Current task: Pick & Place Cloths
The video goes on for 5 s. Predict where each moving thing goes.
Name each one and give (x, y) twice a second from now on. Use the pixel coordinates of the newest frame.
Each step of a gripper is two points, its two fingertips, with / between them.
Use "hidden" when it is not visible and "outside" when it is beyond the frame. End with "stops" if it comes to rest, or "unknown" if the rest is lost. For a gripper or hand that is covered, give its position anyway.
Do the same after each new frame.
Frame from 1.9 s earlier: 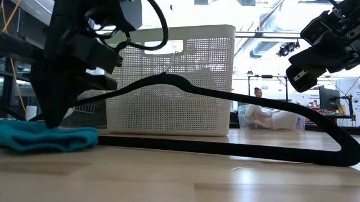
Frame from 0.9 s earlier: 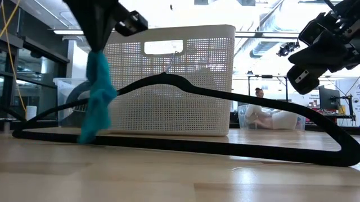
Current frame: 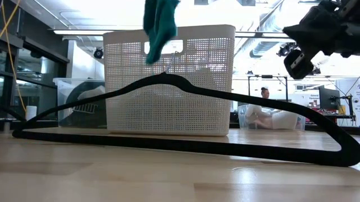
teal cloth: (160, 24) (188, 7) (197, 4) (190, 4) (181, 6) (190, 11) (218, 13) (251, 12) (259, 33) (259, 74) (262, 87)
robot's left gripper: outside outside outside outside outside outside outside outside (126, 9)/(121, 1) (118, 26)/(111, 18) (106, 38)/(98, 29)
robot's right gripper: (285, 32)/(285, 32) outside outside outside outside outside outside outside (259, 21)/(259, 21) (258, 64)/(258, 64) (259, 82)/(260, 82)

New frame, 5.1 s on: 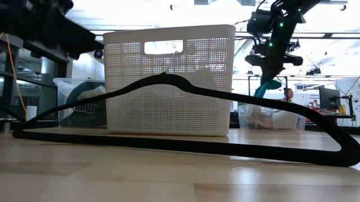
teal cloth: (265, 89) (269, 106) (272, 110) (270, 108) stops
robot's left gripper: (103, 41)/(95, 32) (97, 48)/(86, 38) (95, 47)/(82, 36) (97, 50)/(86, 40) (97, 50)/(86, 40) (92, 52)/(79, 42) (89, 43)/(74, 32) (83, 41)/(66, 31) (76, 40)/(56, 31) (71, 39)/(48, 30) (64, 38)/(38, 28)
robot's right gripper: (262, 83)/(262, 83) (269, 102)/(270, 102) (272, 119)/(272, 119) (260, 102)/(269, 102) (258, 75)/(268, 78) (247, 51)/(252, 60) (265, 27)/(259, 45) (300, 14)/(281, 36) (316, 25)/(294, 45) (323, 29)/(301, 49) (323, 29)/(301, 50)

